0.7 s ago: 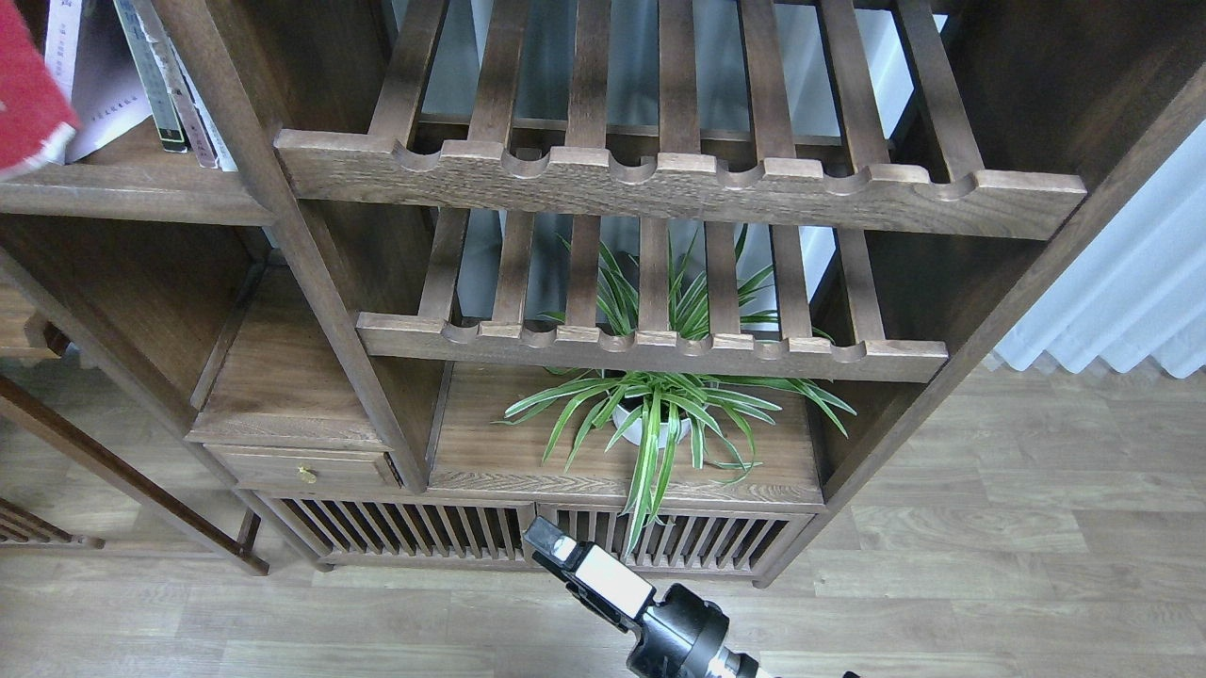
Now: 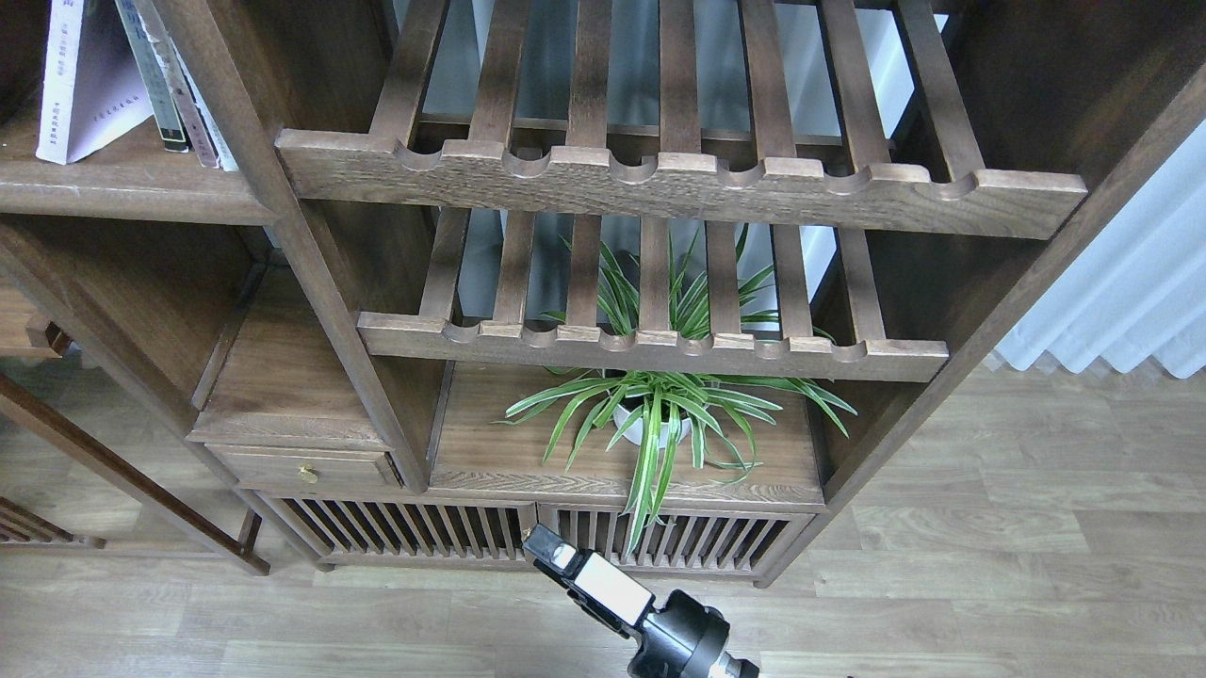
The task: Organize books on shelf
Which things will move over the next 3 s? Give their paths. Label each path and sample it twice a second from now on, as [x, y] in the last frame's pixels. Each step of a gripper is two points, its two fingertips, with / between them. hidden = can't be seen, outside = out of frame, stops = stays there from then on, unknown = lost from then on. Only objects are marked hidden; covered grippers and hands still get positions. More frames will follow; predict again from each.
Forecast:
robot's left gripper: outside outside outside outside outside outside/[50, 104] [134, 229]/[175, 277]
robot's right gripper: [564, 501]/[504, 583] [569, 495]/[509, 577] [568, 496]/[509, 578] [577, 476]/[517, 556] [581, 470]/[520, 549] [595, 454]/[533, 530] [609, 439]/[545, 512]

